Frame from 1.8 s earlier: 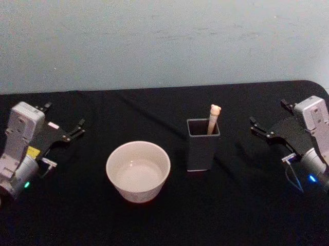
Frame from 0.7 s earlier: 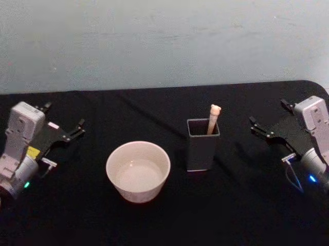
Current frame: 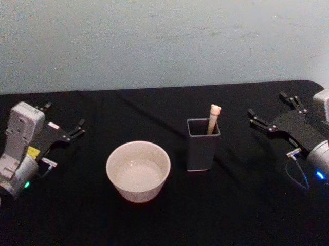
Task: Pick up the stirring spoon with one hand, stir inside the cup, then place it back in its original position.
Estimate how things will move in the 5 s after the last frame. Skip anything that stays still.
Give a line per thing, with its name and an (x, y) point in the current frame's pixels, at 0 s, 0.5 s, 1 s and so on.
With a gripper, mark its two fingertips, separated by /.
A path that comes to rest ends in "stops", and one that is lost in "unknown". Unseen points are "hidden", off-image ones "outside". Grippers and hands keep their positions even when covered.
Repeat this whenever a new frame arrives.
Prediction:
robot's right gripper: (252, 111)/(282, 95) (238, 121)/(265, 105) (218, 127)/(242, 111) (207, 122)/(230, 106) (205, 119)/(227, 104) (204, 120)/(227, 105) (205, 119)/(226, 105) (210, 116)/(222, 108) (214, 114)/(219, 110) (214, 114)/(219, 110) (213, 109)/(218, 106)

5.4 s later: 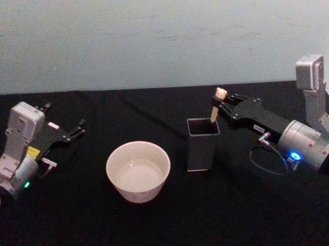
spoon with cream bear handle: (213, 118) (214, 103) (211, 91) (188, 94) (165, 114) (155, 136) (151, 153) (143, 164) (133, 163) (136, 150) (143, 148)
robot's right gripper: (216, 99)/(221, 95) (223, 83)/(228, 80) (220, 65)/(226, 61) (195, 70)/(200, 66) (166, 91)/(171, 86) (154, 119)/(158, 113) (149, 136)/(153, 130) (139, 148)/(143, 141) (126, 149)/(129, 142) (131, 129)/(135, 123) (145, 130)/(149, 124)

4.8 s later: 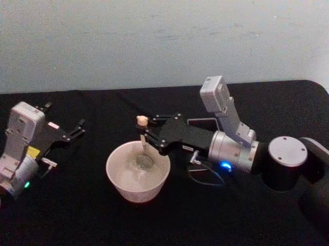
spoon with cream bear handle: (144, 144) (141, 153) (139, 162) (137, 151) (140, 151) (147, 160) (140, 169) (133, 155) (144, 144) (149, 156) (141, 155)
robot's right gripper: (140, 126)/(144, 120) (148, 141)/(151, 134) (137, 148)/(141, 141) (129, 135)/(132, 129) (142, 122)/(146, 116) (150, 138)/(153, 132) (137, 156)/(141, 149) (129, 137)/(133, 131) (141, 126)/(145, 120) (147, 144)/(151, 138) (139, 146)/(143, 139)

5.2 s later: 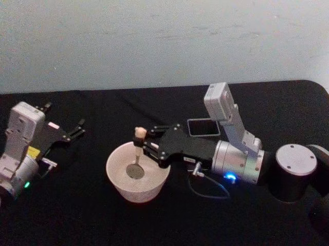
spoon with cream bear handle: (138, 154) (141, 143) (150, 132) (170, 114) (194, 94) (210, 93) (212, 104) (210, 116) (208, 125) (208, 131) (208, 135)
robot's right gripper: (137, 139)/(141, 133) (140, 126)/(144, 120) (151, 115)/(155, 109) (164, 95)/(169, 90) (201, 66)/(205, 62) (223, 69)/(228, 65) (220, 83)/(224, 79) (214, 95)/(219, 92) (211, 109)/(215, 105) (209, 116)/(214, 112) (209, 119)/(214, 116)

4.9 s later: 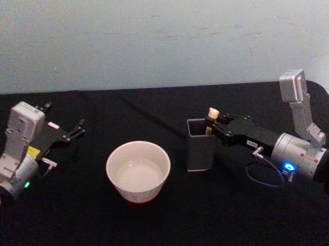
robot's right gripper: (209, 119)/(214, 116) (209, 119)/(214, 116) (208, 120)/(215, 115) (203, 123)/(219, 111) (201, 124)/(222, 109) (222, 81)/(250, 68) (241, 106)/(272, 96) (241, 121)/(270, 111) stops

